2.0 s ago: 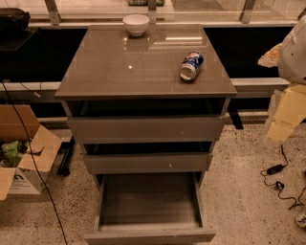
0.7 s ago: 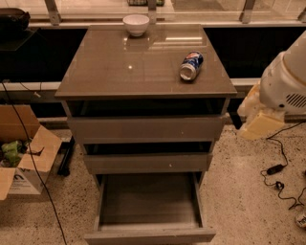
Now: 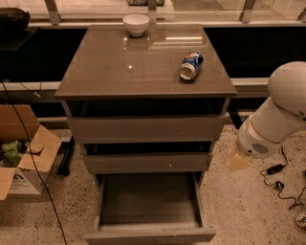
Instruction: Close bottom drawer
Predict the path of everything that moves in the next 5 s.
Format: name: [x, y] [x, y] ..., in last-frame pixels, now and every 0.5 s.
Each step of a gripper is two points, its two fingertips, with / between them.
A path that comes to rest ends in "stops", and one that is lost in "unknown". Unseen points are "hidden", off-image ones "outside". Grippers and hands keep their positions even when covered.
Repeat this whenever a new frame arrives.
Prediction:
robot gripper with yellow fingers: [229, 156]/[229, 167] [229, 158]/[228, 169] [222, 171]/[222, 180] [212, 188]/[211, 196] [207, 198]/[206, 205] [205, 204]/[204, 211] [203, 210]/[201, 216] [199, 218]/[198, 225] [196, 227]/[194, 233] [193, 232]/[192, 238] [192, 233]/[191, 239]

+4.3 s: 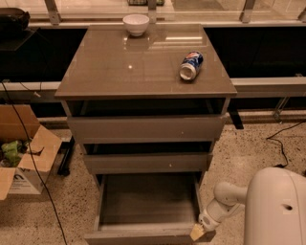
gray drawer: [150, 208] [150, 207] [150, 206] [150, 205] [150, 203] [150, 201] [149, 197] [149, 193] [149, 190] [149, 189] [149, 185]
robot gripper with yellow fingers: [193, 232]/[192, 238] [192, 233]/[191, 239] [191, 234]/[190, 239] [190, 233]/[189, 239] [188, 232]/[187, 237] [186, 229]/[185, 235] [182, 226]/[182, 231] [179, 221]/[178, 226] [177, 219]/[176, 224] [176, 217]/[175, 223] [175, 213]/[175, 218]

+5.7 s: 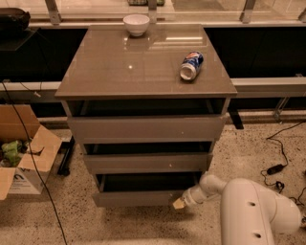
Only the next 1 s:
gray drawer: [148, 179] [148, 176] [147, 172]
robot gripper with yellow fingers: [175, 202]/[175, 207] [175, 195]/[175, 200] [175, 188]/[175, 192]

